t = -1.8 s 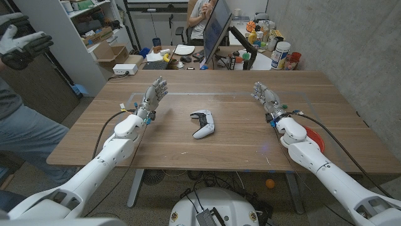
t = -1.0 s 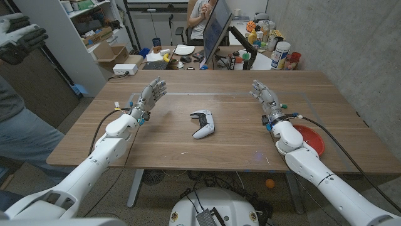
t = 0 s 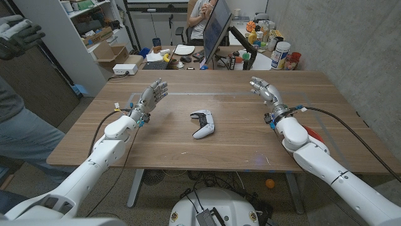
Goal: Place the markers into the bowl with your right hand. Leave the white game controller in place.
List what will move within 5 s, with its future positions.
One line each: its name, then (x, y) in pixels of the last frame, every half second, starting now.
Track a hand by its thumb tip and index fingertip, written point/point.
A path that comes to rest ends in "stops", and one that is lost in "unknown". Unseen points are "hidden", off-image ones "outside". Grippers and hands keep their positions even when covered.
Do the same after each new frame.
right robot hand: (251, 90)/(252, 77) (252, 89)/(253, 76) (249, 85)/(253, 75) (247, 87)/(252, 74) (246, 89)/(250, 74) (248, 93)/(250, 77) (252, 95)/(253, 79) (256, 95)/(258, 80) (258, 95)/(260, 80) (260, 96)/(262, 82) (262, 97)/(265, 85)
gloved human hand on the right: (7, 25)/(31, 21) (6, 26)/(28, 20) (3, 27)/(24, 19) (4, 30)/(27, 20) (6, 33)/(33, 24) (14, 36)/(39, 29) (19, 38)/(46, 31) (28, 41)/(52, 34) (36, 47)/(61, 39) (45, 54)/(69, 44) (53, 61)/(76, 50)

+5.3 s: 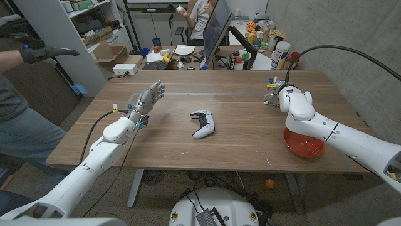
right robot hand: (264, 99)/(267, 87) (267, 100)/(269, 89) (268, 103)/(271, 92) (270, 106)/(272, 95) (271, 109)/(273, 97) (272, 109)/(274, 99) (274, 109)/(274, 100) (274, 109)/(274, 102) (274, 109)/(274, 102) (273, 105)/(274, 100) (273, 100)/(274, 95)
gloved human hand on the right: (56, 63)/(79, 53) (61, 67)/(84, 58) (63, 70)/(85, 62) (66, 72)/(87, 66) (68, 75)/(88, 69) (69, 75)/(88, 72) (71, 77)/(86, 75) (73, 77)/(85, 75) (72, 74)/(84, 73) (69, 67)/(81, 66) (65, 61)/(78, 59)

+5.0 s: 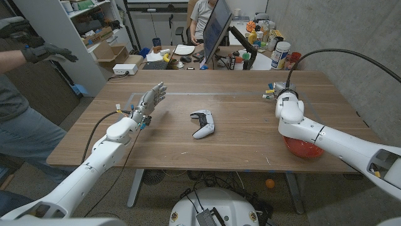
green and white marker: (274, 98) (277, 92) (281, 87) (285, 85) (289, 89) (293, 94) (297, 99) (299, 105) (298, 110) (297, 116) (297, 122)
left robot hand: (163, 82)/(167, 87) (162, 82)/(166, 87) (162, 81)/(166, 86) (163, 79)/(167, 84) (163, 79)/(167, 83) (162, 77)/(167, 82) (163, 76)/(168, 81) stops
right robot hand: (273, 100)/(274, 95) (275, 94)/(277, 89) (279, 89)/(281, 83) (284, 88)/(286, 82) (288, 91)/(291, 85) (293, 97)/(295, 91) (297, 102)/(300, 96) (298, 108)/(301, 102) (298, 114)/(301, 107) (297, 120)/(300, 114) (297, 126)/(300, 120)
gloved human hand on the right: (65, 61)/(78, 59) (59, 53)/(71, 51) (52, 50)/(65, 48) (47, 52)/(59, 51) (41, 56)/(52, 57) (34, 60)/(45, 61) (25, 63)/(37, 64) (18, 67)/(29, 68) (12, 70)/(24, 70) (9, 75)/(20, 75) (8, 78)/(20, 79)

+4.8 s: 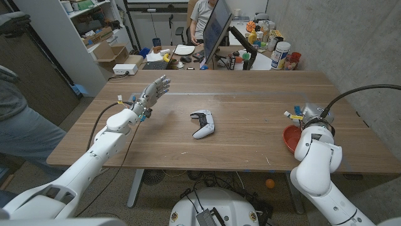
green and white marker: (296, 121) (297, 125) (298, 129) (298, 132) (299, 135) (300, 138) (300, 139) (298, 138) (297, 137) (294, 138) (294, 139)
right robot hand: (296, 124)/(300, 118) (297, 129)/(300, 123) (298, 134)/(301, 127) (299, 137)/(302, 130) (301, 140)/(304, 133) (302, 143)/(305, 136) (301, 144)/(304, 137) (300, 142)/(303, 136) (299, 141)/(302, 135) (297, 142)/(300, 136) (296, 144)/(299, 137)
gloved human hand on the right: (7, 77)/(19, 78) (9, 80)/(21, 81) (10, 83)/(21, 84) (10, 86)/(21, 88) (11, 90)/(22, 93) (13, 92)/(24, 96) (13, 91)/(24, 93) (11, 88)/(23, 89) stops

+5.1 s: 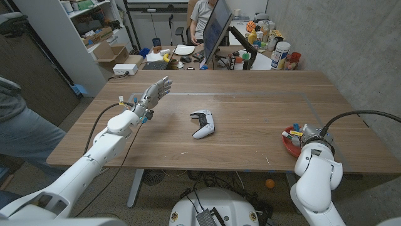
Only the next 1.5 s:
right robot hand: (296, 144)/(299, 137) (293, 144)/(300, 134) (293, 142)/(301, 131) (294, 139)/(303, 127)
gloved human hand on the right: (9, 87)/(21, 89) (10, 87)/(21, 87) (8, 85)/(19, 82) (6, 83)/(18, 78)

